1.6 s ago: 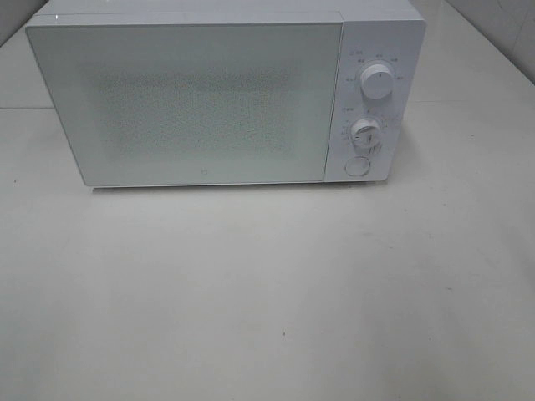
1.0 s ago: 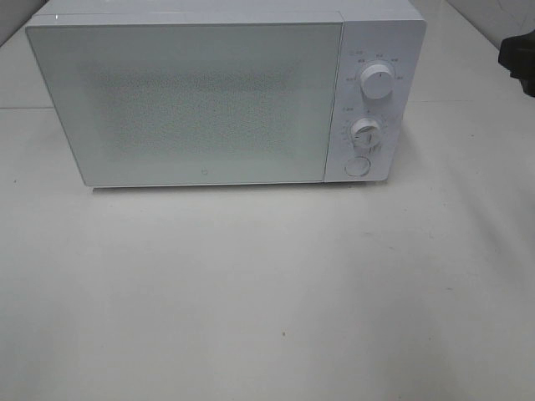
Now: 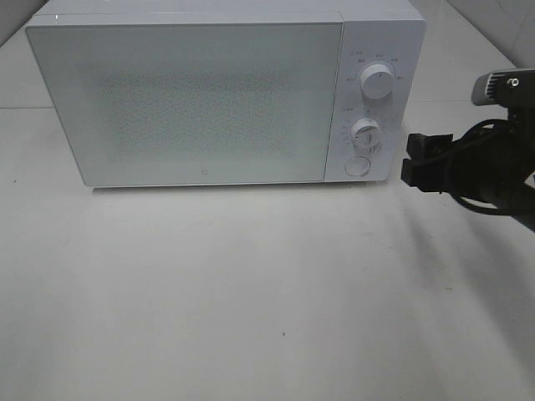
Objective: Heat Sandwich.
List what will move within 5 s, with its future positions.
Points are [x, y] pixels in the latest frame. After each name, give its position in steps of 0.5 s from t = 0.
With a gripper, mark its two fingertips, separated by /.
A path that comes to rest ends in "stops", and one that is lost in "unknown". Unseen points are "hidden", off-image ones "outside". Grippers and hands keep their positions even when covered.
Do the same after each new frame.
black robot gripper: [406, 165]/[413, 146] [387, 190]/[394, 176] [382, 200]/[387, 190] [395, 189]/[399, 181] [404, 187]/[406, 180] [408, 198]/[408, 190] [389, 197]/[389, 190] [367, 183]/[367, 176] [361, 171]/[361, 166] [358, 168]/[358, 163] [357, 168]/[357, 163]

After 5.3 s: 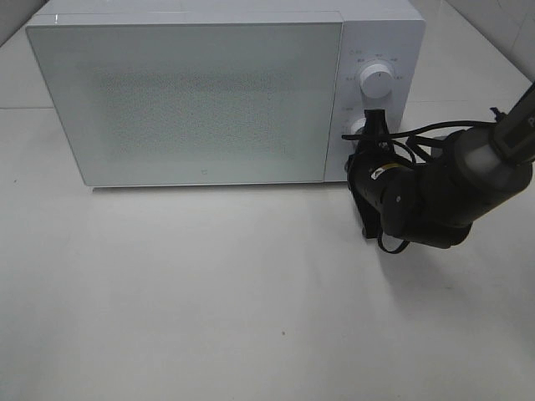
white microwave door: [196, 105] [167, 157] [117, 190] [114, 193] [111, 195] stops
black robot gripper: [356, 168]/[356, 163] [355, 168]/[355, 163] [355, 168]/[355, 163] [358, 167]/[357, 162] [360, 167]/[359, 161] [362, 166]/[360, 160] [354, 185]/[355, 180] [361, 224]/[368, 221] [405, 223]/[413, 219] [420, 221]/[446, 209] [422, 217]/[456, 200]

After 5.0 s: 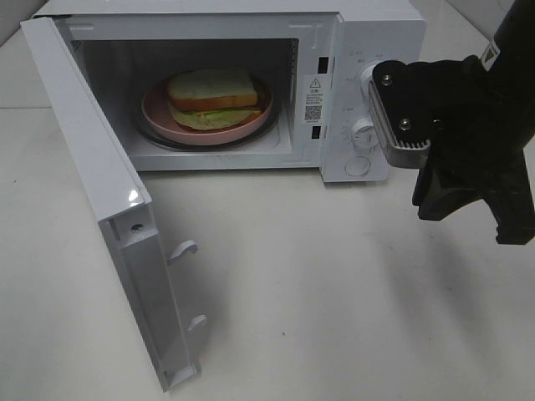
black robot gripper: [422, 217]/[456, 200] [420, 246]/[426, 188] [393, 229]/[403, 171] [329, 190]/[334, 142] [280, 161]/[284, 119] [252, 157]/[255, 117] [236, 158]/[239, 120] [221, 157]/[223, 121] [218, 153]/[220, 124] [221, 142]/[222, 134] [223, 137]/[223, 130]

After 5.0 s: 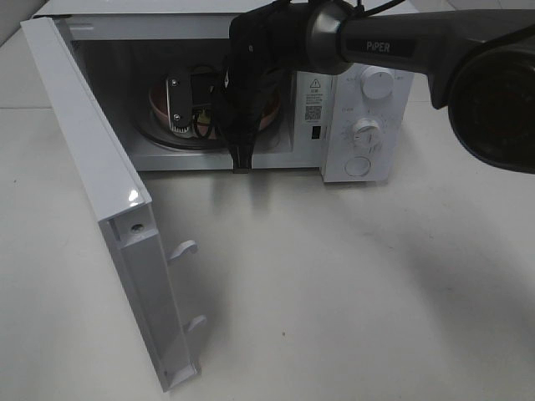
pink plate with sandwich: [215, 102] [216, 107] [218, 114] [216, 126] [216, 140] [232, 148] [265, 165] [310, 182] [372, 203] [450, 201] [525, 192]
black robot gripper: [223, 136]/[223, 129] [229, 140]/[229, 133] [240, 145]/[239, 138] [249, 155]/[246, 149] [258, 167]/[255, 160] [284, 174]/[281, 166] [330, 192]/[326, 184] [388, 215]/[384, 206] [462, 244]/[459, 233] [517, 248]/[516, 237] outside

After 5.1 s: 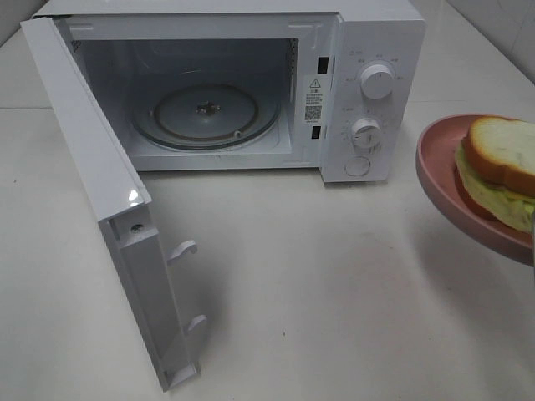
pink plate with sandwich: [533, 190] [533, 177] hidden [533, 241] [533, 246] [533, 248] [533, 253] [533, 257] stops
black robot gripper: outside outside [533, 242]/[533, 234] [532, 266]/[533, 258] [525, 266]/[530, 258] [516, 265]/[523, 256] [510, 275]/[518, 267] [504, 286]/[512, 277] [499, 288]/[517, 273] [491, 277]/[521, 256] [489, 256]/[527, 249]

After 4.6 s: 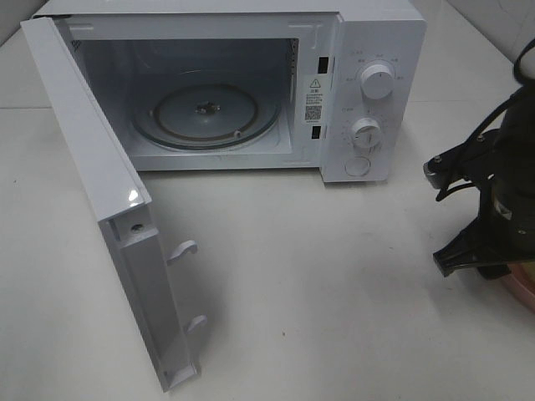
black robot gripper: [489, 274]/[522, 252] [489, 252]/[528, 248] [488, 239]/[532, 246] outside outside outside outside outside outside outside outside

